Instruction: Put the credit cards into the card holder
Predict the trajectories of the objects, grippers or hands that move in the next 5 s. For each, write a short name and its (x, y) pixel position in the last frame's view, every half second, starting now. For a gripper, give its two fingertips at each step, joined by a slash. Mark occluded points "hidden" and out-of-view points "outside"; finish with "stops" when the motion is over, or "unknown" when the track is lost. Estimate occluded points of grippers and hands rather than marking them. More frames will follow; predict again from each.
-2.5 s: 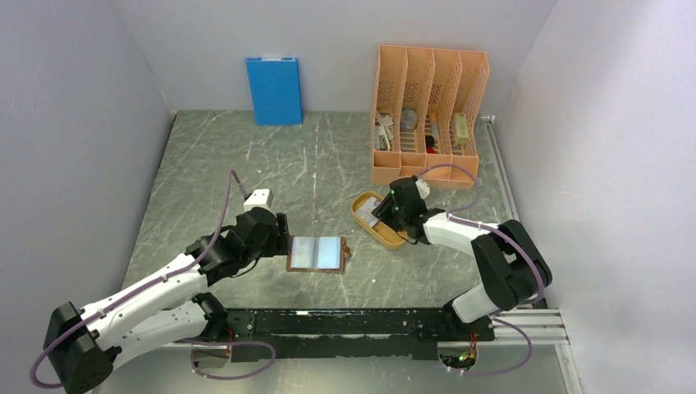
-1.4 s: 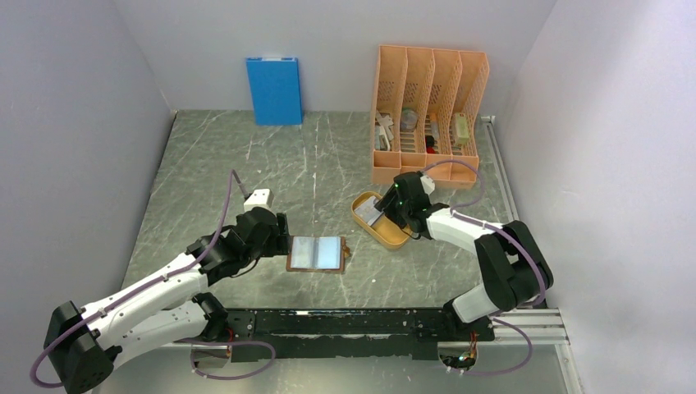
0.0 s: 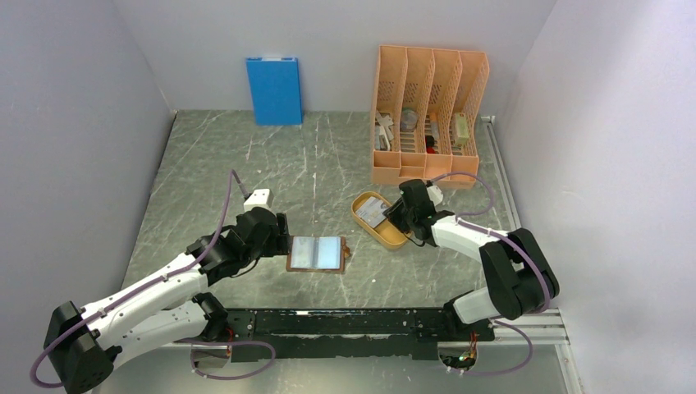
silver credit card: (373, 211) (373, 211) (373, 211) (373, 211) (373, 211) (372, 210) (371, 209) (364, 208) (356, 211) (346, 229) (333, 254)
robot's right gripper: (386, 212)/(390, 218) (388, 213)/(389, 214) (385, 208)/(394, 219) (382, 212)/(390, 220) (384, 212)/(386, 215) (385, 209)/(386, 210) (386, 208)/(387, 208) (384, 189)/(384, 189) (365, 204)/(366, 204) (353, 234)/(353, 234) (335, 247)/(335, 247)

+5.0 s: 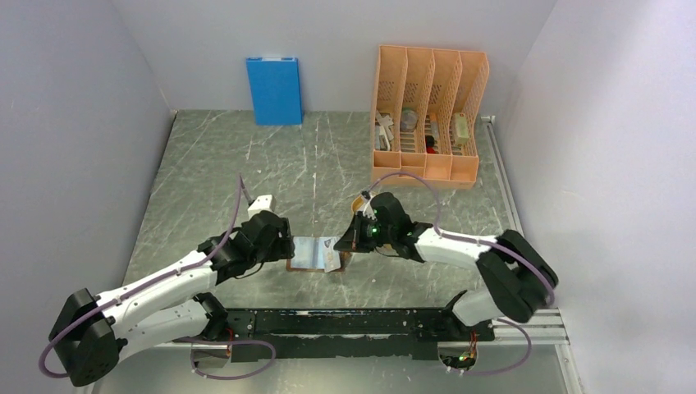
silver credit card: (333, 255) (326, 257) (321, 259) (320, 256) (319, 254) (317, 252) (315, 252) (308, 253) (304, 254) stops
robot's left gripper: (271, 248)/(293, 246) (267, 258)/(286, 256) (269, 258)/(287, 256) (270, 260)/(287, 257) (273, 261)/(287, 259) (276, 261)/(288, 260) (278, 262)/(288, 261) (280, 262)/(289, 261) stops
robot's right gripper: (335, 247)/(335, 247) (327, 250)/(327, 251) (326, 252)/(326, 252) (325, 249)/(325, 249) (323, 247)/(323, 247) (322, 244)/(322, 244) (320, 245)/(320, 245) (315, 246)/(315, 246) (312, 248)/(313, 249) (307, 248)/(315, 251) (303, 251)/(311, 253)

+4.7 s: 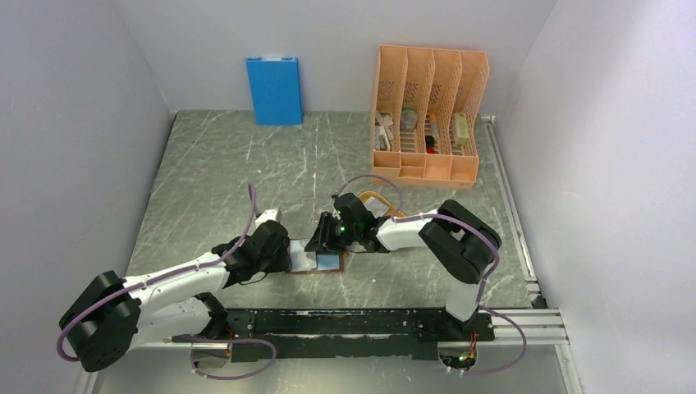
robot's left gripper: (285, 261)/(290, 261) (285, 262)/(289, 261) (278, 258)/(283, 257) (281, 255)/(281, 255) (285, 252)/(285, 252) (279, 255)/(279, 255) (277, 246)/(280, 246) (286, 248)/(308, 248) (294, 253)/(313, 253) (275, 248)/(302, 247) (273, 251)/(299, 249)
robot's right gripper: (305, 249)/(313, 252) (302, 251)/(310, 254) (302, 253)/(310, 255) (301, 253)/(309, 255) (301, 254)/(309, 256) (298, 252)/(308, 253) (310, 235)/(321, 235) (343, 259)/(353, 259) (337, 255)/(347, 256) (375, 207)/(391, 216) (374, 211)/(387, 223)

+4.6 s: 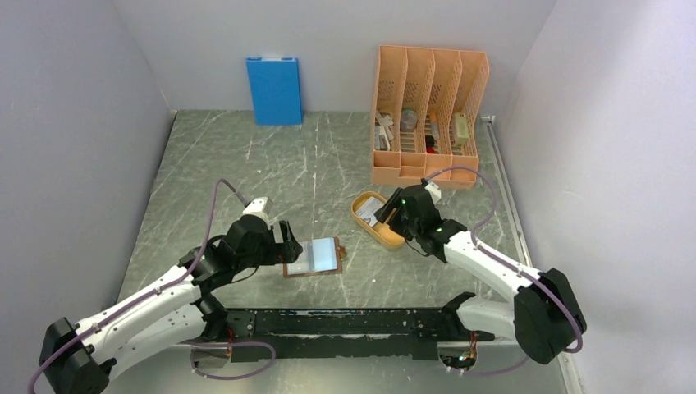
robot's right gripper: (377, 213)/(393, 224) (374, 211)/(386, 223) (374, 213)/(382, 221) (376, 215)/(379, 219) (378, 215)/(380, 217) (379, 213)/(379, 214) (381, 211)/(381, 212) (377, 213)/(377, 213) (374, 212)/(381, 220) (375, 213)/(384, 221) (376, 215)/(386, 224)

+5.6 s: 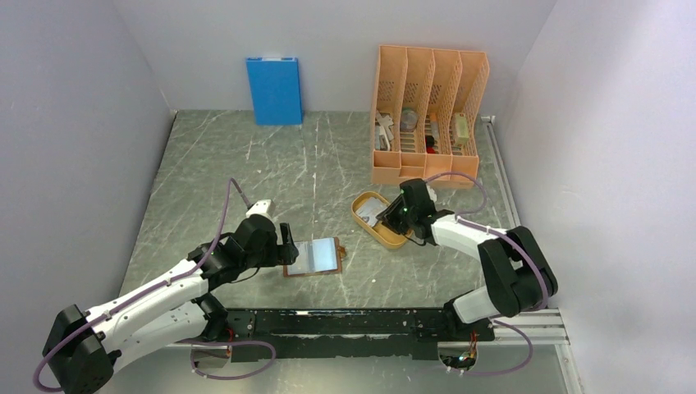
silver credit card: (371, 211) (371, 211) (371, 211) (372, 211) (372, 210) (370, 210) (355, 207) (347, 235) (346, 254) (347, 262) (349, 270)
robot's left gripper: (272, 253)/(297, 252) (272, 253)/(297, 252) (272, 253)/(297, 252) (272, 254)/(297, 252) (272, 254)/(297, 252) (272, 254)/(297, 252) (268, 242)/(294, 239) (272, 240)/(299, 238) (284, 249)/(309, 249) (299, 249)/(324, 252) (305, 248)/(331, 254)
robot's right gripper: (379, 216)/(383, 221) (380, 210)/(387, 218) (381, 213)/(386, 218) (384, 213)/(386, 216) (385, 211)/(385, 211) (386, 205)/(386, 206) (365, 196)/(365, 196) (352, 226)/(352, 226) (346, 251)/(346, 251) (352, 255)/(352, 255) (354, 262)/(354, 262)

